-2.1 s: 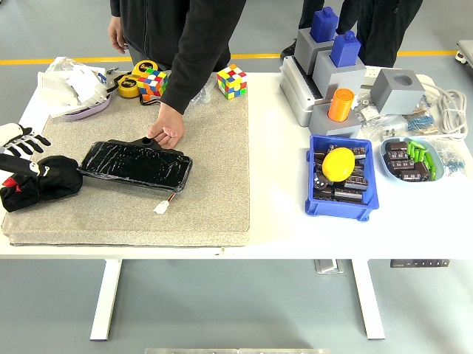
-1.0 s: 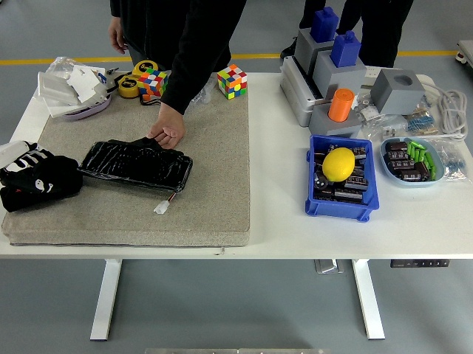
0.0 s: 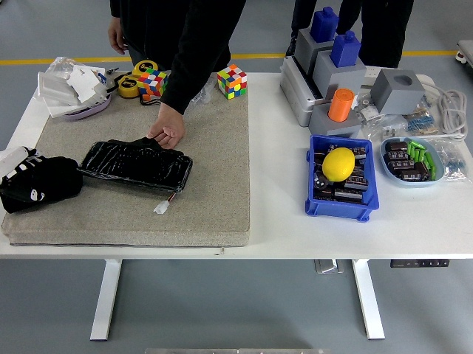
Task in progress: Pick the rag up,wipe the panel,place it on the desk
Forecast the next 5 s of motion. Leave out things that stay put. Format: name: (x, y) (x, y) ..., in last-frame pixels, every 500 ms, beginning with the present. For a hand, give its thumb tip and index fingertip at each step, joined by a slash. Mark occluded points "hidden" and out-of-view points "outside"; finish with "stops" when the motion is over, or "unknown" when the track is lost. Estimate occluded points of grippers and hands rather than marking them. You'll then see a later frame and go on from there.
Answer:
black rag with red patch: (41, 184) (42, 185) (42, 184) (34, 175) (27, 154) (36, 145) (54, 146) (76, 153) (107, 158) (138, 160) (150, 157)
white and black robot hand: (53, 198)/(50, 166) (57, 195)/(55, 165) (58, 187)/(55, 164) (48, 178)/(46, 155) (38, 157)/(37, 133) (48, 148)/(47, 123) (68, 149)/(68, 124) (91, 155)/(91, 129) (122, 160)/(123, 134) (154, 162)/(156, 138) (163, 159)/(166, 133)

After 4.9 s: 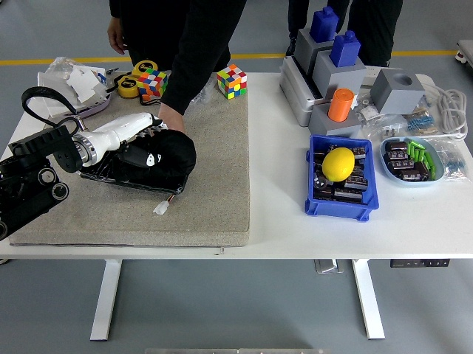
black rag with red patch: (157, 156) (124, 161) (94, 155) (63, 141) (75, 153) (99, 156) (129, 163) (157, 163) (123, 162) (95, 155) (69, 148)
white and black robot hand: (169, 158)/(172, 132) (140, 164)/(141, 138) (109, 156)/(109, 130) (78, 142)/(75, 117) (90, 153)/(88, 128) (115, 158)/(113, 132) (148, 168)/(148, 142) (174, 167)/(177, 141) (141, 166)/(141, 140) (112, 158)/(110, 132) (86, 149)/(84, 123)

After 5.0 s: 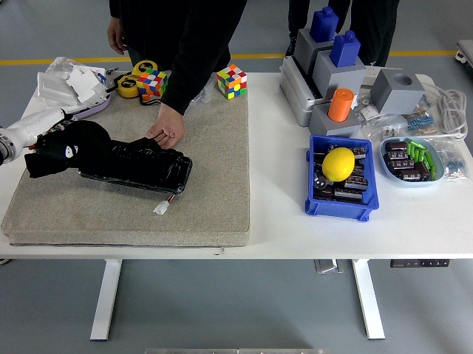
black rag with red patch: (69, 148) (52, 145) (74, 151) (101, 156) (122, 161) (144, 166) (160, 167) (141, 165) (121, 163) (99, 158) (76, 154)
white and black robot hand: (86, 149)/(84, 123) (69, 145)/(65, 120) (91, 152)/(88, 127) (118, 159)/(117, 133) (141, 164)/(140, 138) (162, 170)/(163, 143) (177, 171)/(179, 144) (158, 168)/(158, 142) (137, 166)/(137, 139) (116, 160)/(114, 134) (93, 155)/(90, 129)

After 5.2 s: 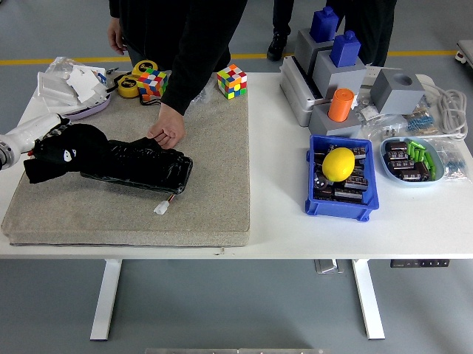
black rag with red patch: (67, 152) (34, 154) (24, 164) (29, 175) (33, 184) stops
white and black robot hand: (84, 153)/(81, 127) (49, 154)/(44, 130) (38, 165)/(33, 141) (43, 174)/(38, 150) (49, 183)/(44, 159) (49, 187)/(46, 162) (53, 179)/(44, 157) (57, 157)/(43, 144) (58, 130)/(44, 126) (51, 109)/(36, 105) (44, 102)/(30, 99)

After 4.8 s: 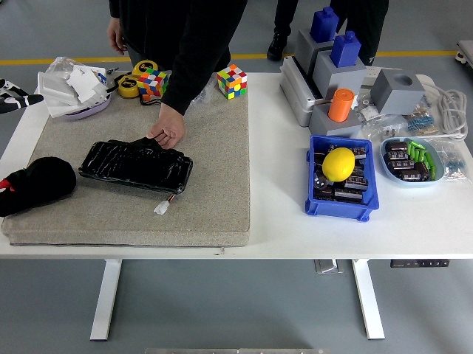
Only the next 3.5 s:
white and black robot hand: (44, 97)/(29, 94) (46, 108)/(31, 105) (47, 109)/(31, 104) (48, 109)/(33, 103) (46, 110)/(31, 103) stops

